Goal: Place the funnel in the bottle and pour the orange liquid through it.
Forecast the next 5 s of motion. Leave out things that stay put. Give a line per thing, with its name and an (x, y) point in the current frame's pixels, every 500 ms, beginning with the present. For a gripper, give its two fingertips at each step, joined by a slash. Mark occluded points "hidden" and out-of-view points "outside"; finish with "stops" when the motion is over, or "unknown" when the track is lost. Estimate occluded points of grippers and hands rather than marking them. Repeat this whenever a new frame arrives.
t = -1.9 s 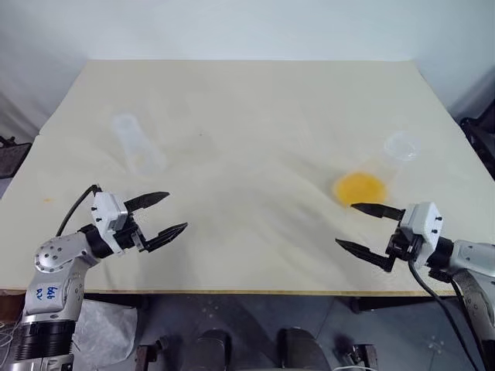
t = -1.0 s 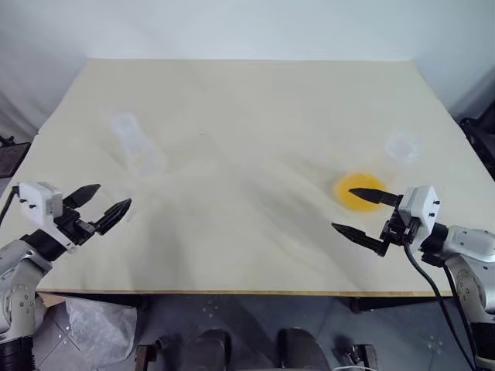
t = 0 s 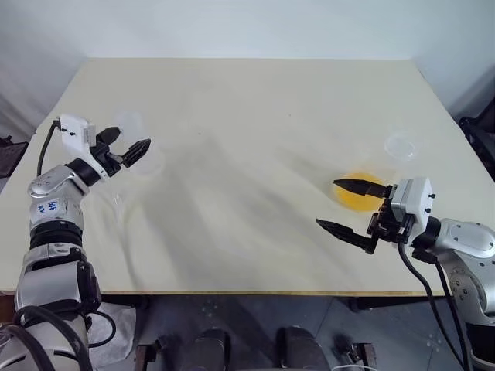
frosted plastic conical flask: (139, 145) (139, 145) (142, 145) (179, 117) (254, 164) (282, 196) (285, 203) stops
left gripper: (119, 128)/(151, 139) (125, 122)/(154, 132) (130, 122)/(152, 131) (173, 90)/(191, 106) (259, 136)/(269, 157) (293, 170)/(299, 194) (292, 176)/(297, 208) (258, 164)/(263, 198) (177, 164)/(196, 192) (102, 194)/(135, 210) (104, 202)/(137, 212)
right gripper: (333, 182)/(316, 220) (335, 176)/(316, 214) (336, 171)/(316, 208) (335, 169)/(317, 208) (338, 183)/(321, 222) (344, 191)/(326, 228) (346, 193)/(328, 229) (346, 191)/(331, 229) (343, 182)/(331, 222) (334, 175)/(326, 218) (328, 178)/(323, 221)

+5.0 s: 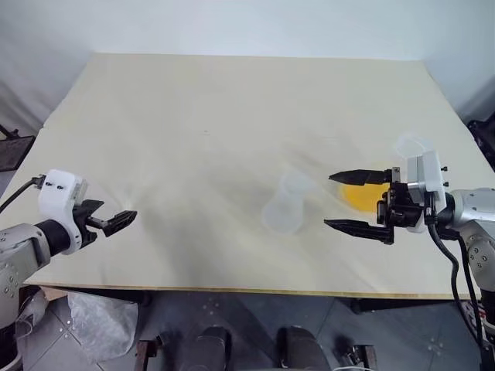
clear plastic funnel: (124, 199) (119, 201) (122, 199) (121, 199) (126, 181) (170, 107) (294, 77) (312, 148) (316, 158) (313, 167) (302, 176)
left gripper: (104, 202)/(137, 212) (128, 209)/(148, 209) (138, 201)/(151, 200) (133, 204)/(140, 205) (136, 189)/(140, 191) (185, 123)/(190, 125) (297, 101)/(302, 107) (309, 162)/(312, 169) (309, 172)/(312, 180) (309, 167)/(311, 186) (303, 156)/(303, 193)
right gripper: (328, 178)/(323, 221) (332, 184)/(326, 226) (331, 184)/(326, 227) (332, 185)/(325, 228) (333, 183)/(325, 225) (339, 177)/(328, 218) (350, 179)/(333, 219) (354, 191)/(333, 229) (353, 195)/(332, 232) (354, 194)/(332, 231) (357, 192)/(336, 228)

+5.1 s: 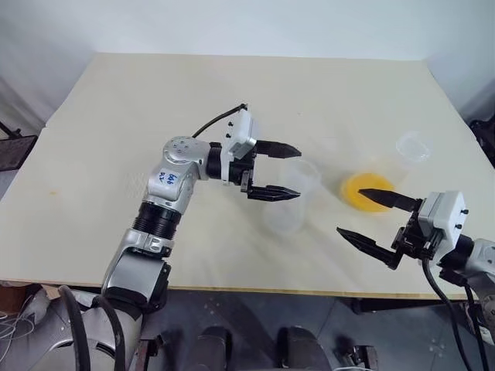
large clear conical flask: (383, 175) (383, 175) (379, 174) (377, 173) (378, 173) (379, 173) (376, 168) (360, 153) (365, 136) (364, 124) (362, 118)
left gripper: (302, 154)/(301, 194) (247, 151)/(248, 189) (247, 169)/(250, 207) (252, 165)/(254, 207) (248, 167)/(252, 209) (246, 167)/(251, 209) (246, 165)/(251, 207) (250, 159)/(255, 200) (262, 161)/(265, 201) stops
right gripper: (358, 191)/(336, 227) (400, 195)/(370, 226) (452, 209)/(408, 229) (425, 172)/(385, 185) (414, 152)/(376, 165) (407, 139)/(372, 149) (395, 134)/(369, 143) (365, 118)/(339, 137) (340, 108)/(322, 143) (324, 106)/(314, 146) (316, 106)/(310, 143)

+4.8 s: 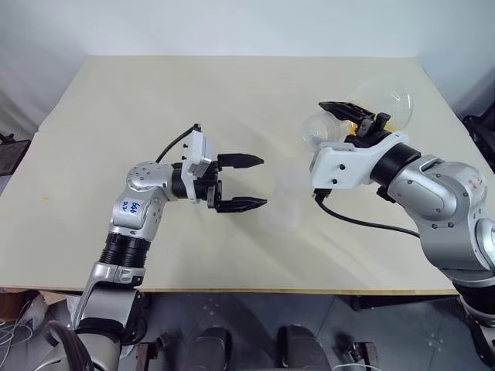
large clear conical flask: (364, 117) (359, 119) (354, 121) (357, 120) (360, 119) (362, 115) (363, 113) (361, 112) (360, 111) (360, 108) (360, 107)
left gripper: (265, 162)/(268, 201) (260, 159)/(264, 198) (255, 156)/(260, 195) (246, 158)/(251, 197) (240, 161)/(245, 201) (238, 164)/(243, 203) (235, 162)/(239, 201) stops
right gripper: (318, 104)/(312, 141) (312, 109)/(307, 145) (307, 114)/(303, 148) (308, 117)/(305, 150) (308, 122)/(308, 153) (308, 122)/(310, 151) (308, 122)/(311, 151) (307, 124)/(310, 152) (306, 124)/(310, 152) (305, 121)/(309, 149) (305, 120)/(309, 148)

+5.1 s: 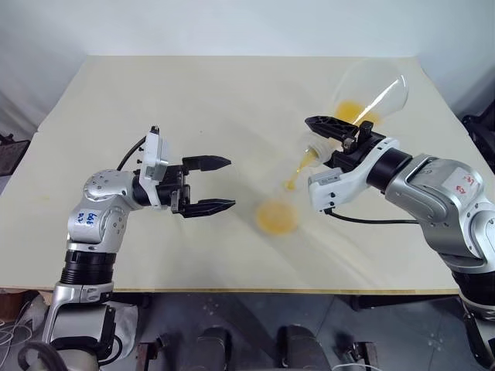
large clear conical flask: (360, 107) (360, 107) (360, 107) (360, 104) (359, 103) (357, 101) (355, 101) (357, 96) (356, 94) (357, 92) (360, 96)

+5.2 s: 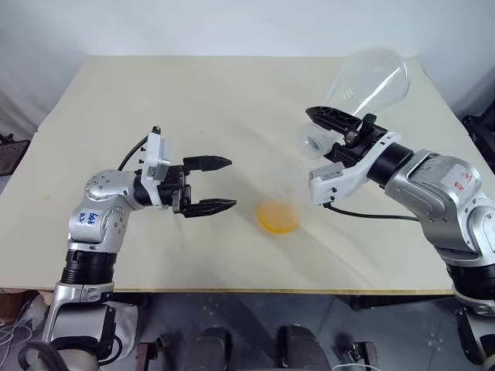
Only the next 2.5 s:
large clear conical flask: (362, 97) (369, 126) (381, 156) (389, 176) (391, 181) (394, 184)
left gripper: (232, 162)/(237, 202) (232, 159)/(237, 199) (232, 156)/(238, 195) (232, 154)/(238, 193) (230, 154)/(237, 191) (223, 157)/(231, 192)
right gripper: (306, 111)/(308, 141) (343, 123)/(334, 144) (387, 133)/(365, 143) (418, 142)/(385, 146) (430, 160)/(388, 166) (443, 180)/(403, 194)

